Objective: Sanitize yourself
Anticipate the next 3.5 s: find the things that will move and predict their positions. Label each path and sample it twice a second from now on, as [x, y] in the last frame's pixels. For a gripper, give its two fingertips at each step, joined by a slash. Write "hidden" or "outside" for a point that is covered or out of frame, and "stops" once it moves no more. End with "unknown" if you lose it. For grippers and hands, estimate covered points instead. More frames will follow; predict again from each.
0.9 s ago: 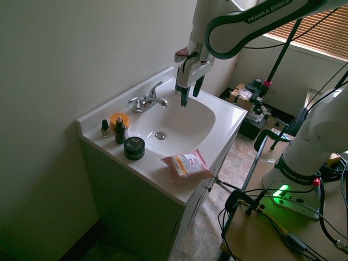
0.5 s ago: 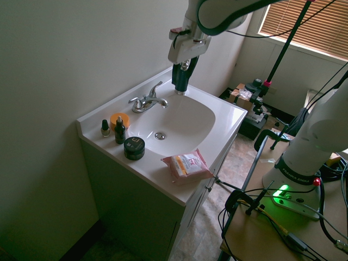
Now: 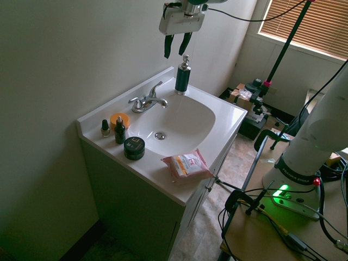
robot gripper: [167, 58]/[181, 55] [174, 52]/[182, 51] [185, 53]/[188, 53] [187, 54]/[189, 54] [188, 57]/[189, 57] [183, 51]/[185, 52] [179, 51]/[182, 51] [180, 66]/[184, 65]

